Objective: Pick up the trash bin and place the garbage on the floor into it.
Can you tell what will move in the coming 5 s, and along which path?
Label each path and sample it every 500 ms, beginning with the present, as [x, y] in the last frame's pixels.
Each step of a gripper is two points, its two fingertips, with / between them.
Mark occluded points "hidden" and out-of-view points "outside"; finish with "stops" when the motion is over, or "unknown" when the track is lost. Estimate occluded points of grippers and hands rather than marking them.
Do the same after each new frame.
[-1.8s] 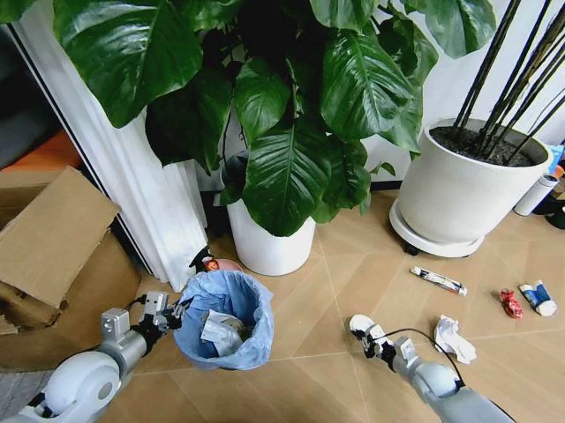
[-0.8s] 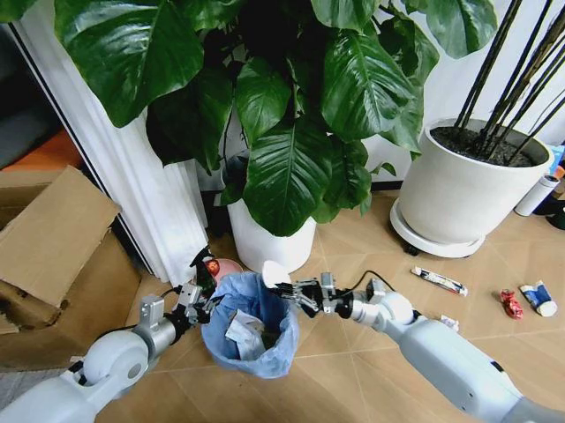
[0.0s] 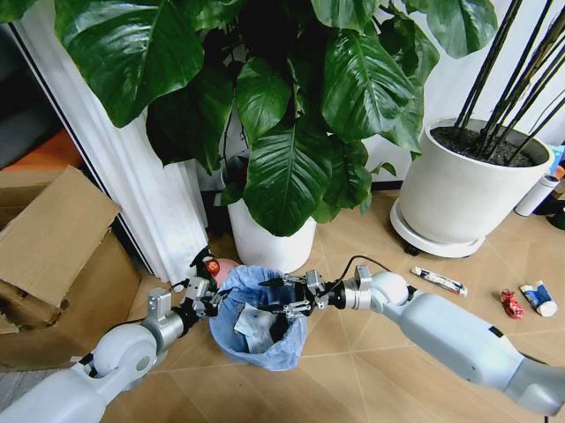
trash bin with blue liner: [258, 317] [255, 315] [253, 313] [247, 311] [242, 312] [238, 312] [237, 311] [249, 313] [264, 316] [281, 317] [284, 318]
white round plastic lid: hidden [275, 324] [273, 322] [268, 320] [263, 321] [260, 321] [259, 319] [270, 322] [285, 325] [299, 328] [302, 328]
crumpled white paper: hidden [453, 341] [453, 341] [453, 341] [453, 341] [450, 339] [447, 336] [418, 304] [382, 266] [320, 267] [293, 280]
robot's left gripper: [229, 290]/[230, 290] [226, 289]/[227, 289] [224, 289]/[224, 289] [215, 288]/[215, 288] [211, 288]/[211, 288] [208, 288]/[208, 288] [207, 287]/[207, 287] [208, 285]/[208, 285] [234, 292]/[234, 292] [251, 288]/[251, 288] [257, 286]/[257, 286]
robot's right gripper: [262, 289]/[262, 308] [280, 263]/[277, 297] [382, 258]/[360, 272] [463, 306]/[431, 309] [473, 330]/[441, 331] [458, 326]/[430, 326] [444, 327]/[431, 327] [446, 325]/[446, 324] [379, 263]/[379, 263] [315, 264]/[314, 264] [283, 281]/[282, 284]

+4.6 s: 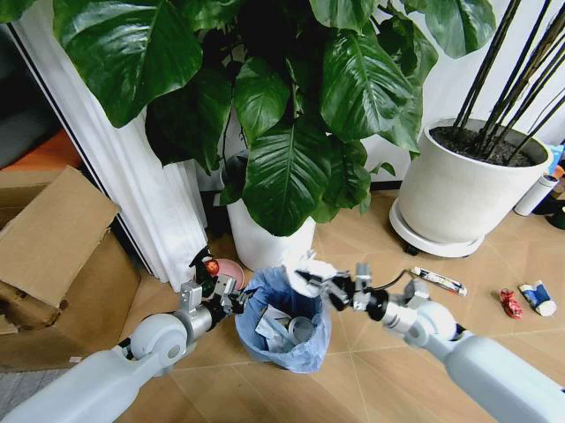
trash bin with blue liner: [283, 319] [284, 317] [274, 315] [258, 311] [242, 308] [240, 309] [243, 310] stops
crumpled white paper: [308, 274] [290, 282] [283, 303] [270, 313] [256, 311] [254, 312] [256, 312] stops
toothpaste tube: [440, 281] [440, 281] [440, 281] [440, 281] [438, 281] [428, 282] [384, 290] [327, 300] [306, 303] stops
crushed red can: [511, 304] [511, 304] [511, 304] [511, 304] [510, 304] [498, 305] [452, 314] [393, 324] [372, 328] stops
crushed blue and white paper cup: [539, 300] [539, 300] [539, 300] [539, 300] [537, 299] [526, 300] [482, 308] [425, 318] [404, 322] stops
robot's left gripper: [254, 290]/[254, 290] [256, 286]/[256, 286] [249, 289]/[249, 289] [229, 280]/[229, 280] [207, 282]/[207, 282] [209, 285]/[209, 285] [211, 285]/[211, 286] stops
robot's right gripper: [305, 270]/[305, 270] [285, 278]/[284, 284] [298, 274]/[295, 301] [358, 237]/[341, 258] [450, 274]/[422, 282] [451, 305]/[423, 312] [446, 310]/[418, 316] [440, 309]/[413, 317] [432, 301]/[406, 315] [403, 301]/[385, 322] [359, 298]/[348, 319]

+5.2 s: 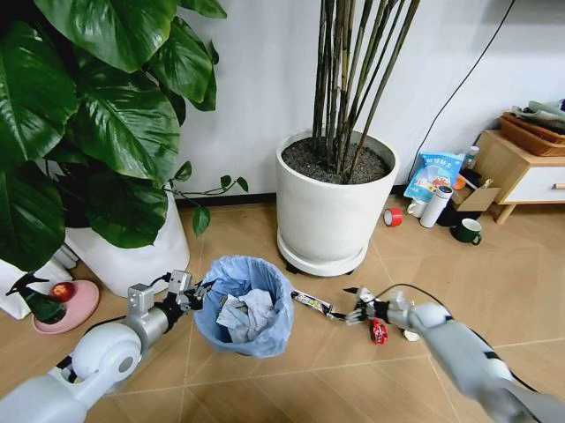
trash bin with blue liner: [244, 306] [244, 306] [245, 307] [245, 303] [244, 301] [243, 301] [242, 301] [247, 303] [253, 305] [259, 308] [281, 301]
crumpled white paper: [259, 309] [259, 309] [260, 309] [260, 306] [259, 305] [258, 305] [257, 305] [261, 306] [267, 308] [273, 310] [295, 304]
toothpaste tube: [309, 301] [309, 301] [309, 301] [309, 301] [308, 300] [307, 299] [306, 297] [306, 277] [306, 253] [306, 228] [286, 251]
robot's left gripper: [213, 282]/[213, 282] [213, 283]/[213, 283] [214, 281]/[214, 281] [214, 279]/[214, 279] [214, 277]/[214, 277] [214, 275]/[214, 275] [213, 276]/[213, 276] [209, 282]/[209, 282] [213, 283]/[213, 283] [233, 281]/[233, 281] [261, 270]/[261, 271]
robot's right gripper: [341, 292]/[331, 313] [321, 292]/[311, 313] [324, 293]/[313, 312] [327, 294]/[315, 312] [325, 302]/[316, 313] [322, 307]/[320, 309] [319, 309]/[319, 309] [343, 293]/[343, 293] [356, 254]/[356, 254] [314, 252]/[314, 252] [294, 274]/[294, 274]

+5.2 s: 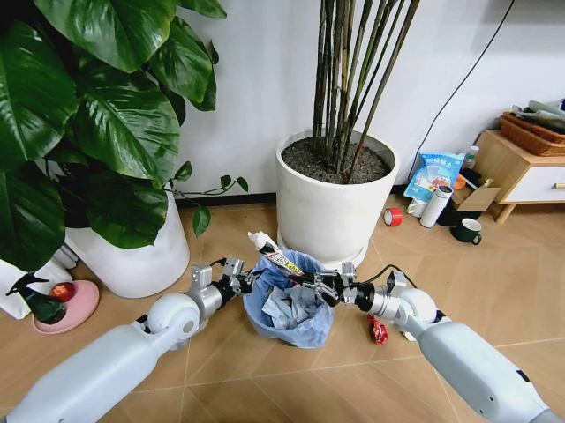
trash bin with blue liner: [289, 299] [289, 299] [276, 295] [262, 294] [256, 294] [256, 293] [257, 293] [256, 293] [258, 297] [281, 308] [302, 305]
crumpled white paper: [302, 302] [297, 306] [284, 305] [273, 305] [269, 305] [269, 305] [269, 304] [268, 303] [270, 308] [291, 318] [309, 314]
toothpaste tube: [279, 258] [270, 290] [252, 300] [237, 302] [232, 304] [232, 303] [232, 302] [231, 301] [233, 305] [254, 313] [275, 308]
crushed red can: [377, 328] [377, 328] [377, 328] [377, 328] [377, 328] [376, 328] [375, 327] [374, 325] [388, 311] [373, 275] [337, 272]
robot's left gripper: [261, 272]/[262, 272] [261, 273]/[261, 273] [247, 271]/[247, 271] [230, 272]/[230, 273] [226, 271]/[226, 271] [227, 271]/[227, 271] [227, 270]/[227, 270] [226, 270]/[226, 270] [229, 274]/[229, 274] [249, 283]/[249, 283] [278, 276]/[278, 276]
robot's right gripper: [293, 277]/[293, 278] [300, 267]/[297, 284] [344, 246]/[333, 269] [384, 274]/[363, 286] [383, 307]/[360, 312] [382, 318]/[358, 323] [377, 315]/[361, 319] [374, 315]/[363, 317] [385, 305]/[379, 307] [369, 271]/[365, 275] [323, 265]/[322, 272]

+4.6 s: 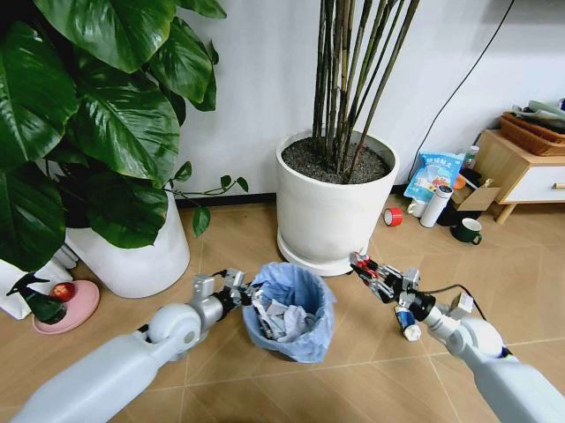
trash bin with blue liner: [289, 312] [306, 303] [309, 299] [291, 293] [279, 288] [268, 284] [264, 283] [266, 283] [269, 285] [280, 294] [298, 294]
crumpled white paper: [298, 322] [312, 311] [313, 311] [298, 304] [287, 300] [278, 296] [275, 295] [276, 295] [279, 297] [288, 306] [304, 305]
toothpaste tube: [262, 315] [279, 306] [282, 302] [265, 297] [253, 294] [243, 292] [240, 291] [241, 291] [244, 292] [254, 298] [272, 297]
crushed red can: [365, 266] [327, 274] [310, 291] [293, 290] [281, 286] [271, 282] [268, 281] [269, 281] [273, 283] [282, 292] [299, 293]
crushed blue and white paper cup: [408, 322] [408, 322] [408, 322] [408, 322] [408, 322] [408, 322] [408, 322] [409, 322] [405, 314] [378, 275] [328, 262]
robot's left gripper: [259, 284]/[259, 284] [280, 275]/[280, 275] [282, 272]/[282, 272] [264, 268]/[264, 268] [243, 263]/[243, 263] [234, 261]/[234, 261] [234, 261]/[234, 261] [236, 260]/[236, 260] [238, 263]/[238, 263] [251, 273]/[251, 273] [272, 269]/[272, 269]
robot's right gripper: [359, 262]/[356, 268] [314, 270]/[312, 277] [320, 266]/[314, 288] [397, 245]/[373, 254] [433, 287]/[405, 286] [429, 320]/[402, 315] [415, 317]/[398, 313] [414, 316]/[411, 315] [417, 306]/[416, 306] [384, 266]/[384, 266] [328, 256]/[328, 256]

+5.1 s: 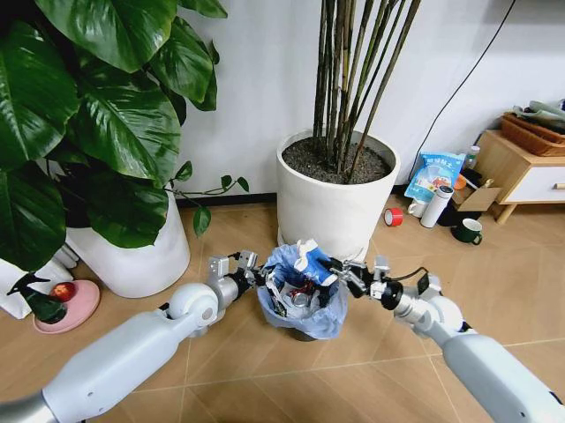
trash bin with blue liner: [303, 293] [284, 292] [250, 296] [215, 300] [182, 308] [153, 316] [147, 327] [143, 332] [143, 330] [149, 325] [154, 314]
crumpled white paper: [308, 303] [291, 303] [260, 306] [229, 309] [198, 314] [172, 319] [167, 328] [164, 331] [165, 329] [170, 325] [176, 315]
toothpaste tube: [276, 295] [257, 296] [223, 302] [188, 308] [154, 320] [125, 333] [117, 346] [113, 353] [114, 350] [120, 344] [126, 333]
crushed red can: [303, 293] [285, 292] [251, 295] [218, 298] [185, 304] [158, 311] [152, 321] [148, 326] [149, 324] [155, 318] [160, 308]
crushed blue and white paper cup: [314, 263] [287, 279] [248, 299] [210, 318] [180, 326] [154, 335] [149, 347] [146, 353] [146, 350] [151, 345] [158, 333]
robot's left gripper: [273, 267]/[273, 267] [274, 264]/[274, 264] [216, 268]/[216, 268] [185, 280]/[185, 280] [148, 288]/[148, 288] [113, 307]/[113, 307] [104, 331]/[104, 331] [99, 325]/[99, 325] [99, 321]/[99, 321] [106, 316]/[106, 316] [113, 306]/[114, 306]
robot's right gripper: [322, 260]/[322, 260] [320, 258]/[316, 269] [400, 234]/[379, 245] [476, 273]/[444, 275] [484, 305]/[449, 305] [469, 323]/[436, 326] [464, 334]/[431, 337] [463, 329]/[431, 332] [462, 329]/[430, 332] [460, 331]/[428, 334] [458, 335]/[426, 337]

